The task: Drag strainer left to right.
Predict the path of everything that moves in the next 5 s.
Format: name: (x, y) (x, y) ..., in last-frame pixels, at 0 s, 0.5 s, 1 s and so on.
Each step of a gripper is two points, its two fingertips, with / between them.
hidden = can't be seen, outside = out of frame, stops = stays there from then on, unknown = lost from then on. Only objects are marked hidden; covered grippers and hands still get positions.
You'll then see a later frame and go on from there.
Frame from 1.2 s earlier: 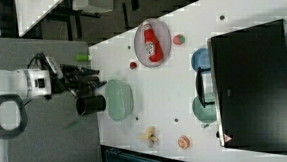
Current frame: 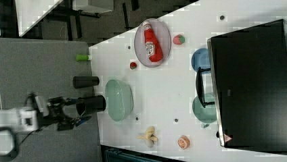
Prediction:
green oval strainer: (119, 100) (119, 100) (119, 100) (120, 101) (121, 101) (124, 98) (131, 98) (137, 98) (144, 98) (155, 96) (166, 95)
robot gripper: (84, 101)/(91, 117) (93, 101)/(99, 117) (102, 99)/(107, 116) (111, 95)/(115, 113) (121, 91)/(124, 110) (125, 87)/(128, 107) (133, 87)/(135, 108) (140, 87)/(142, 109) (148, 87)/(150, 109) (161, 86)/(163, 108) (175, 85)/(176, 107)

